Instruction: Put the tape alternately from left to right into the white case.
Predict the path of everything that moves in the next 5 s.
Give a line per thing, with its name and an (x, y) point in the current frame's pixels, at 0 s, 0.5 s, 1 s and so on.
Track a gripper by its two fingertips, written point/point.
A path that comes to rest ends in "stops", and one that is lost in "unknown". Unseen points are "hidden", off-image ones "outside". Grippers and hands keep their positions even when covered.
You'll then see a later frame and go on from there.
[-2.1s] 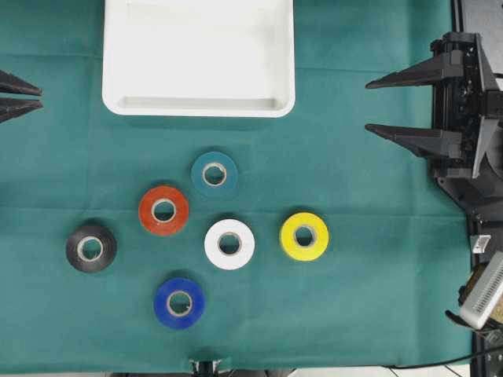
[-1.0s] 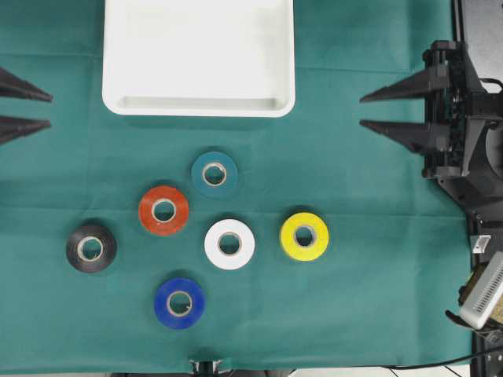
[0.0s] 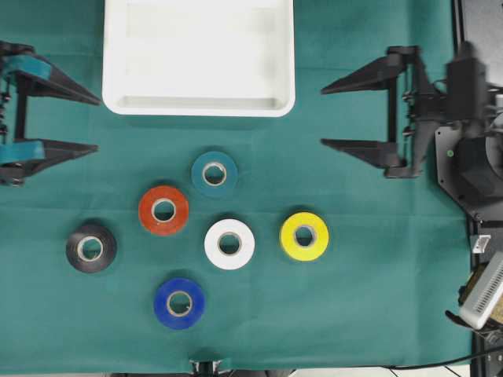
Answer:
robot's left gripper: (100, 97)/(97, 156) (127, 110)/(125, 165) (133, 116)/(132, 169) stops
robot's right gripper: (325, 146)/(326, 91) (278, 152)/(280, 100) (262, 155)/(265, 105) (262, 155)/(265, 105) (255, 170)/(255, 119) (241, 214)/(235, 163) (214, 221)/(209, 171) (193, 234)/(186, 186) (184, 245)/(176, 198) (175, 245)/(168, 204) (174, 243)/(169, 207)

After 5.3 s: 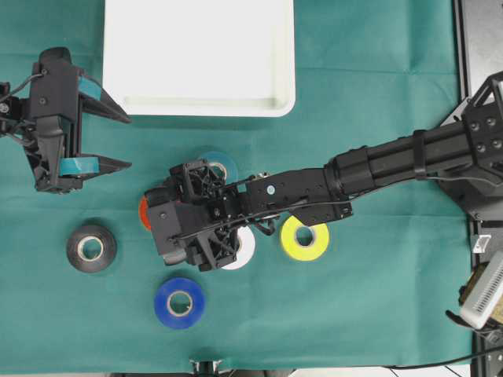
red tape roll: (163, 210) (166, 208) (163, 207) (168, 202) (184, 173) (218, 117) (237, 57) (250, 19) (250, 25) stops
robot's right gripper: (174, 243)/(169, 208) (172, 228)/(171, 222) (169, 230)/(168, 224) (169, 230)/(168, 224) (190, 197)/(189, 190) (219, 137)/(219, 131) (233, 73)/(234, 67) (244, 36)/(246, 30) (247, 35)/(249, 30) (242, 52)/(255, 14) (243, 75)/(253, 34)

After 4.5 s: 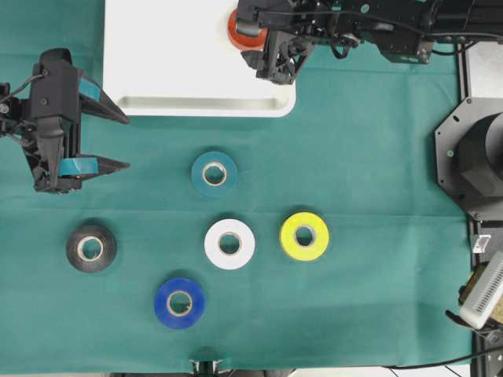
robot's left gripper: (129, 117)/(128, 170) (128, 118)/(127, 170) (128, 118)/(127, 170) (128, 118)/(127, 170) (128, 118)/(127, 170) (127, 140)/(122, 193) (115, 180)/(100, 233) (102, 188)/(86, 239) (102, 197)/(86, 245) (105, 202)/(90, 248) (106, 210)/(93, 249)
robot's right gripper: (242, 53)/(256, 14) (243, 74)/(254, 33) (250, 128)/(253, 84) (256, 163)/(253, 119) (261, 173)/(256, 129) (260, 173)/(256, 129) (262, 174)/(258, 130) stops

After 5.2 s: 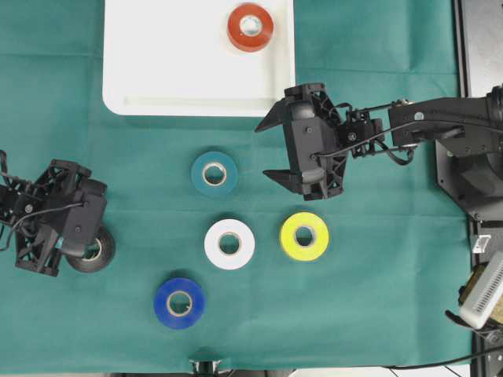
black tape roll: (90, 248) (89, 252) (92, 255) (108, 216) (124, 148) (130, 94) (139, 74) (146, 75) stops
robot's left gripper: (101, 224)/(97, 238) (101, 227)/(97, 238) (99, 240)/(95, 252) (115, 201)/(113, 213) (126, 118)/(128, 130) (125, 60)/(129, 71) (138, 50)/(142, 61) (134, 33)/(149, 75) (132, 30)/(149, 78) (140, 55)/(151, 107) (141, 111)/(140, 166)

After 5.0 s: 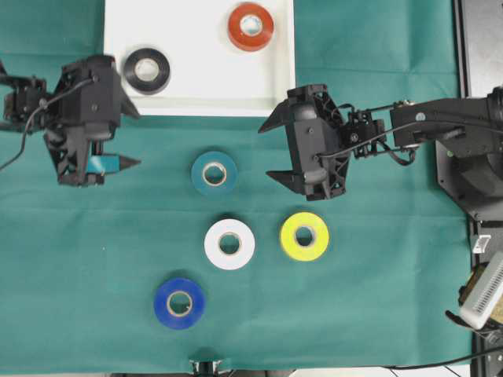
white tape roll: (229, 244) (229, 244) (229, 244) (229, 244) (229, 244) (229, 244) (229, 244) (229, 244) (229, 243) (228, 240) (225, 213)
robot's left gripper: (141, 112)/(139, 167) (134, 120)/(131, 175) stops
robot's right gripper: (269, 175)/(265, 132) (269, 175)/(265, 132) (272, 201)/(266, 158) (276, 253)/(263, 210) (265, 269)/(251, 226) (251, 272)/(237, 231) (248, 279)/(235, 240) (243, 278)/(232, 241) (237, 264)/(235, 257) (237, 264)/(235, 257) (237, 260)/(235, 253)

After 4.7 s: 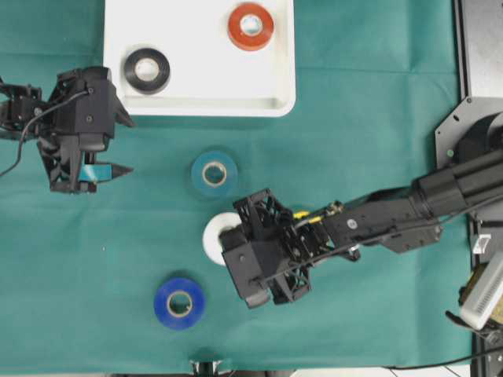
white tape roll: (228, 239) (223, 197) (217, 155) (213, 115) (215, 81) (215, 61) (213, 63) stops
robot's right gripper: (236, 261)/(234, 254) (237, 259)/(235, 252) (227, 203)/(225, 196) (214, 134)/(214, 127) (211, 88)/(212, 81) (213, 83)/(214, 76) (210, 90)/(212, 69) (208, 105)/(214, 53) (208, 106)/(214, 54) (221, 133)/(223, 80) (236, 154)/(234, 102)

